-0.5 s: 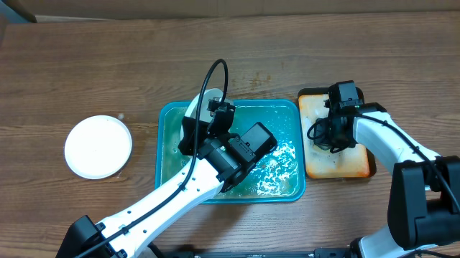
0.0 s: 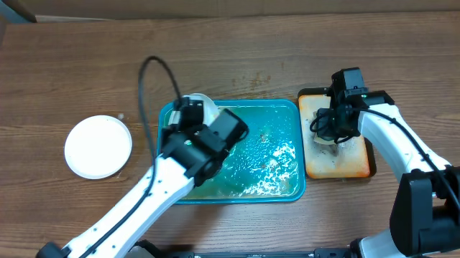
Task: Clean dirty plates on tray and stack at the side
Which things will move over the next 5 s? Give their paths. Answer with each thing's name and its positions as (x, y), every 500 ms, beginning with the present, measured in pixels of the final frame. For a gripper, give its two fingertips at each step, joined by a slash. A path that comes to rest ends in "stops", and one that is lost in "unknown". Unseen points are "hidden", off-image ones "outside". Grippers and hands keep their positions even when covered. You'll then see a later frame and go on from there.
white plate: (194, 123) (184, 129) (175, 135) (140, 132) (98, 140) (98, 143) stops
robot's left gripper: (168, 130)/(168, 130) (156, 137)/(156, 137) (140, 142)/(141, 142) (107, 149)/(107, 149) (74, 163)/(74, 163) (67, 174)/(78, 157) (111, 156)/(130, 139) (135, 178)/(168, 165) (118, 170)/(159, 166) (120, 175)/(161, 171) (120, 175)/(161, 172)
robot's right gripper: (329, 130)/(329, 130) (322, 141)/(333, 141) (327, 119)/(349, 120) (328, 127)/(349, 127) (327, 127)/(348, 128) (327, 127)/(348, 128) (313, 119)/(348, 121) (317, 133)/(354, 135) (331, 145)/(372, 144) (330, 144)/(370, 144) (343, 143)/(387, 142)

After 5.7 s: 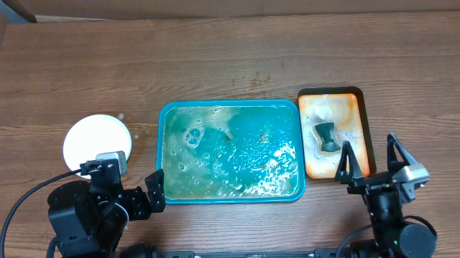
robot's left gripper: (120, 176)/(161, 172) (121, 176)/(161, 172) (121, 176)/(161, 172) (121, 176)/(161, 172) (120, 176)/(162, 173) (141, 163)/(180, 169) (141, 144)/(180, 152) (144, 148)/(182, 156) stops
robot's right gripper: (345, 143)/(387, 137) (330, 147)/(369, 143) (326, 151)/(365, 145) stops

